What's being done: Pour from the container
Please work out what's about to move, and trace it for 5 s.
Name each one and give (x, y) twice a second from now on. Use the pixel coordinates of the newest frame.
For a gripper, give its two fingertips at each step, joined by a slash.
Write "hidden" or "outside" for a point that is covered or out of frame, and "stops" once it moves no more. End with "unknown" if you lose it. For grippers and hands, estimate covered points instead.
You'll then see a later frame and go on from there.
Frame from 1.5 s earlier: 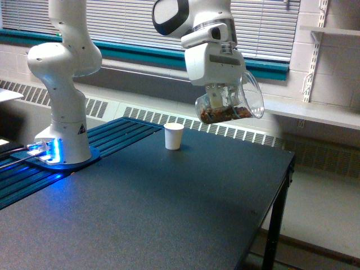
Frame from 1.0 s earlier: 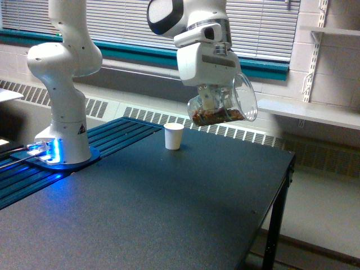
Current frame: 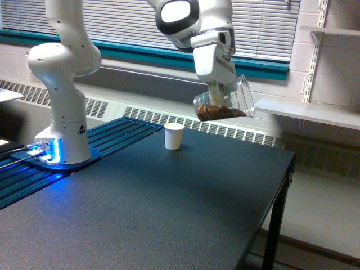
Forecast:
clear plastic cup: (227, 101) (225, 98) (222, 95) (221, 93) (221, 92) (218, 93) (213, 93) (213, 88) (208, 89) stops
brown food pieces: (218, 113) (217, 109) (216, 105) (215, 102) (215, 100) (212, 101) (208, 100) (208, 95) (203, 96) (203, 97) (204, 99)
gripper: (222, 103)/(223, 103) (219, 97)/(220, 98) (217, 97)/(218, 98) (222, 91)/(222, 92) (221, 91)/(221, 92) (215, 94)/(215, 95) (212, 93)/(212, 94) (211, 88)/(211, 89) (207, 90)/(207, 90) (206, 90)/(206, 91) (207, 94)/(207, 94)

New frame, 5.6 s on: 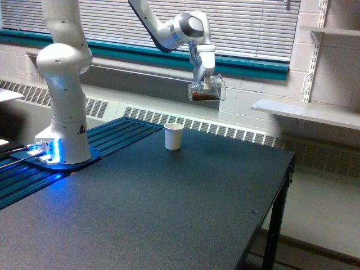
clear plastic cup: (208, 89) (204, 87) (193, 91) (179, 94) (166, 98) (158, 105) (157, 109) (158, 112) stops
brown food pieces: (203, 97) (199, 94) (187, 98) (173, 101) (161, 105) (154, 110) (153, 114) (154, 117) (157, 118) stops
gripper: (207, 90)/(206, 91) (203, 88)/(202, 89) (192, 92)/(191, 92) (178, 95)/(178, 95) (166, 99)/(166, 99) (158, 105)/(158, 106) (157, 109)/(157, 110) (158, 113)/(158, 113) stops

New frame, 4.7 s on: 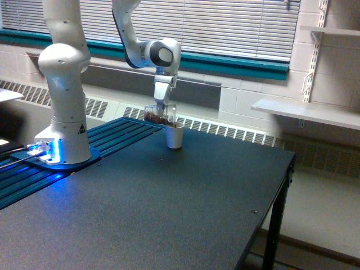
clear plastic cup: (161, 115) (159, 114) (161, 114) (163, 114) (164, 115) (164, 115) (166, 115) (168, 115) (170, 115) (173, 114) (175, 112)
brown food pieces: (158, 119) (156, 118) (158, 119) (160, 120) (163, 121) (165, 122) (169, 123) (172, 124) (175, 126) stops
gripper: (161, 115)/(161, 115) (159, 113)/(159, 113) (158, 114)/(158, 114) (162, 114)/(163, 114) (163, 115)/(163, 115) (163, 115)/(163, 115) (165, 115)/(165, 115) (167, 114)/(167, 114) (169, 115)/(169, 115) (172, 114)/(172, 114) (174, 112)/(174, 112)

